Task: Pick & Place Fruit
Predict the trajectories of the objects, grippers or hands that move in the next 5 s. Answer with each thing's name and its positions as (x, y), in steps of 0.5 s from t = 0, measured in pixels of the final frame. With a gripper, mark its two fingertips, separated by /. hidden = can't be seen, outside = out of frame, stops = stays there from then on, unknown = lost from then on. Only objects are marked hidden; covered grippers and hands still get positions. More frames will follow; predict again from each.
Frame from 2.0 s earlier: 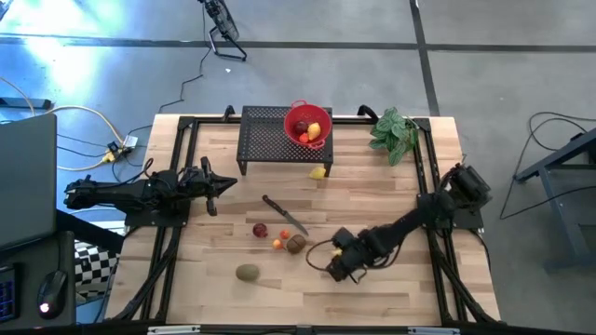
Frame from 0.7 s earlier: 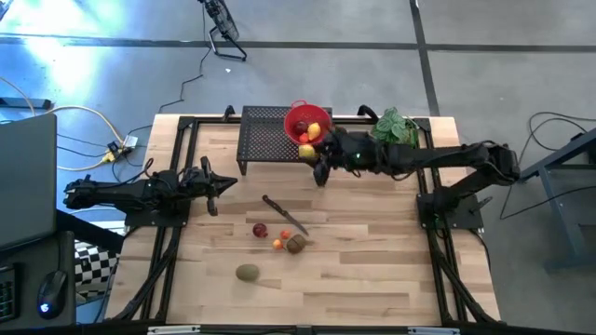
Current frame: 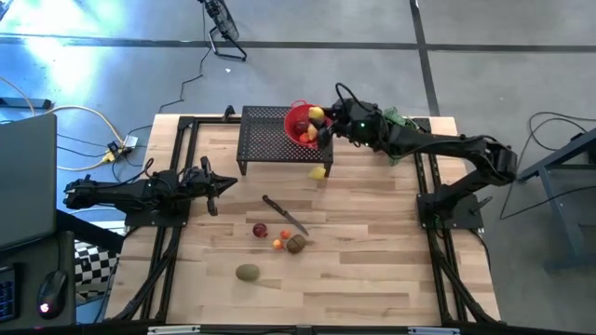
yellow lemon: (317, 114) (312, 114) (311, 120) (305, 131) (302, 136) stops
robot's right gripper: (309, 120)/(318, 112) (306, 119)/(314, 111) (308, 126)/(317, 118) (303, 123)/(313, 111) (307, 122)/(316, 109) (320, 154)/(326, 143) (323, 184)/(326, 176) (317, 204)/(319, 199) (312, 211)/(314, 206) stops

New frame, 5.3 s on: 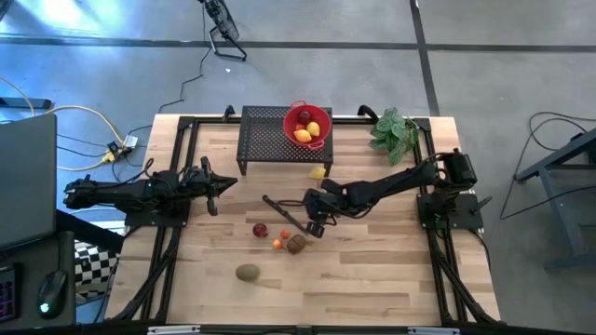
robot's left gripper: (237, 181)/(237, 181) (238, 186)/(238, 186) (238, 193)/(238, 193) (238, 191)/(238, 191) (238, 191)/(238, 191) (239, 193)/(239, 193) (242, 197)/(242, 197) (245, 195)/(245, 195) (245, 190)/(245, 190) (245, 189)/(245, 189) (252, 189)/(252, 189)
robot's right gripper: (308, 213)/(310, 208) (294, 210)/(296, 206) (300, 214)/(302, 209) (308, 201)/(308, 201) (301, 204)/(301, 204) (298, 205)/(298, 205) (300, 202)/(300, 202) (324, 192)/(324, 192) (341, 182)/(341, 182) (351, 178)/(351, 178) (354, 169)/(354, 169)

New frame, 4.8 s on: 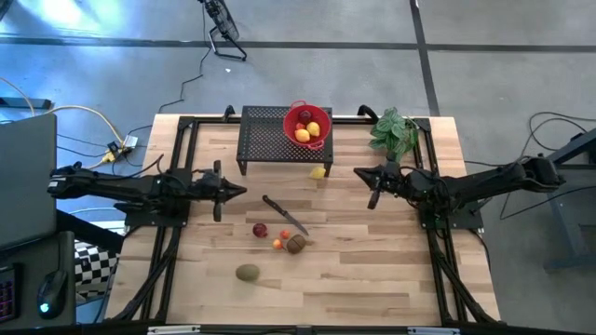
robot's left gripper: (247, 189)/(247, 189) (262, 195)/(262, 195) (261, 214)/(261, 214) (263, 205)/(260, 213) (267, 207)/(257, 225) (266, 213)/(256, 230) (266, 219)/(256, 235) (267, 219)/(257, 235) (264, 224)/(255, 240) stops

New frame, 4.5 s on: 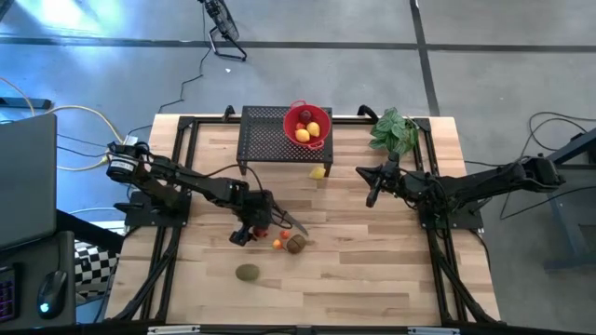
dark red plum: (260, 230) (260, 230) (260, 230) (260, 229) (261, 228) hidden (290, 152) (290, 127) (292, 113) (294, 118) (296, 122)
robot's left gripper: (267, 224)/(258, 240) (267, 224)/(258, 240) (267, 225)/(259, 239) (266, 225)/(260, 237) (265, 225)/(260, 236) (273, 205)/(269, 218) (290, 159)/(291, 175) (291, 116)/(295, 131) (298, 109)/(303, 121) (297, 117)/(304, 127) (296, 119)/(303, 129)

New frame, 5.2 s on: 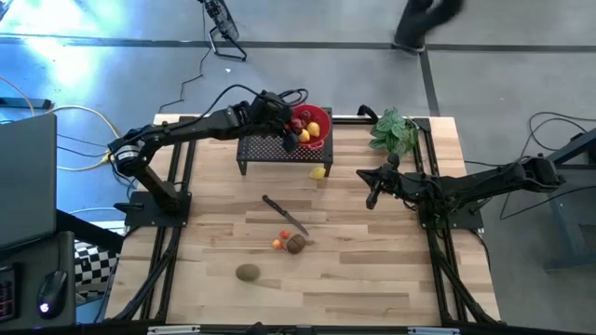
robot's left gripper: (294, 120)/(301, 129) (294, 119)/(301, 129) (293, 117)/(303, 129) (296, 103)/(305, 117) (306, 126)/(311, 142) (302, 156)/(303, 163) (298, 183)/(298, 184) (295, 206)/(295, 206) (292, 207)/(292, 208) (288, 215)/(284, 223) (287, 221)/(280, 233)

